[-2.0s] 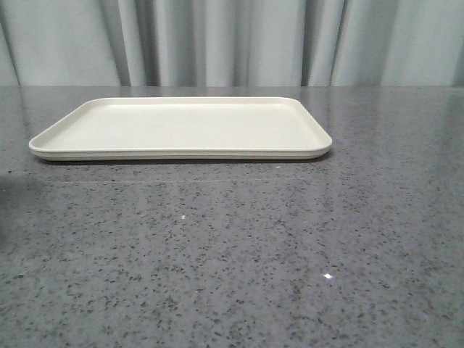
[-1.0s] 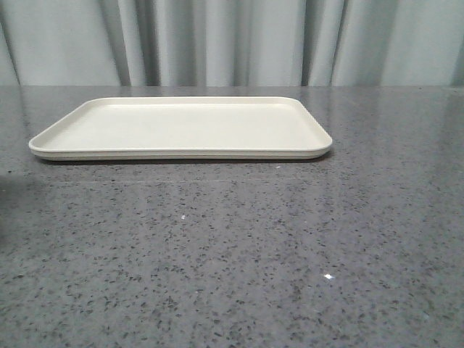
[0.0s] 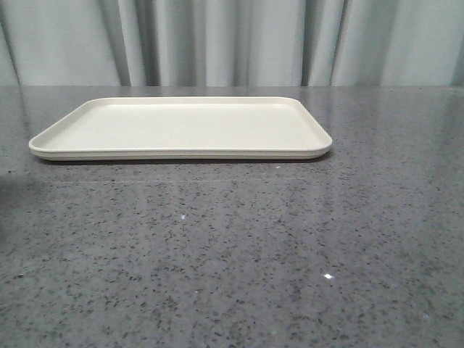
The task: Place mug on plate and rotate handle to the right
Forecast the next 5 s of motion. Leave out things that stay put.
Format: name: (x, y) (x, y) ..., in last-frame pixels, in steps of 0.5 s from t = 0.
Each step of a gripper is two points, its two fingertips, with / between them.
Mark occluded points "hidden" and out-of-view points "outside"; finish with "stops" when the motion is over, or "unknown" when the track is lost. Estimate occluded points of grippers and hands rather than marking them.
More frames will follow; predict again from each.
white smiley mug with black handle: hidden hidden hidden hidden hidden hidden hidden hidden (1, 136) (40, 16) (171, 46)

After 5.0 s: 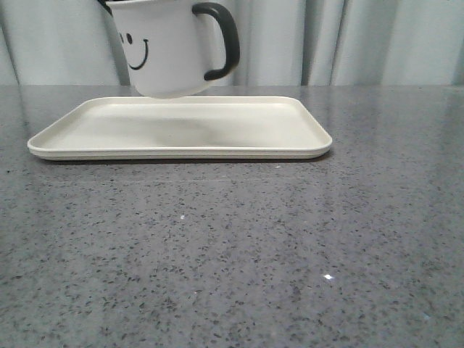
white smiley mug with black handle: (171, 46) (182, 80) (184, 95) (184, 99) stops
left gripper: (118, 19)/(129, 17) (135, 55)/(147, 55) (141, 70)/(153, 71) (141, 75)/(154, 76) (138, 75)/(162, 75) (132, 75)/(179, 73) outside outside outside outside outside

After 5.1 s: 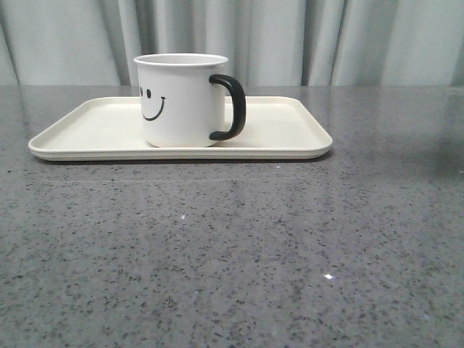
white smiley mug with black handle: (187, 101) (187, 101) (187, 101) (187, 101) (191, 82) (194, 62) (194, 70) (194, 89) (190, 98) (185, 100) (182, 101)
right gripper: outside outside (189, 41)/(242, 41) (196, 81)/(233, 82) (209, 58)/(224, 58) (204, 33)/(215, 31) (192, 44)/(202, 40) (188, 69)/(198, 64) (183, 78)/(194, 74) (175, 78)/(191, 73) (170, 78)/(190, 72)

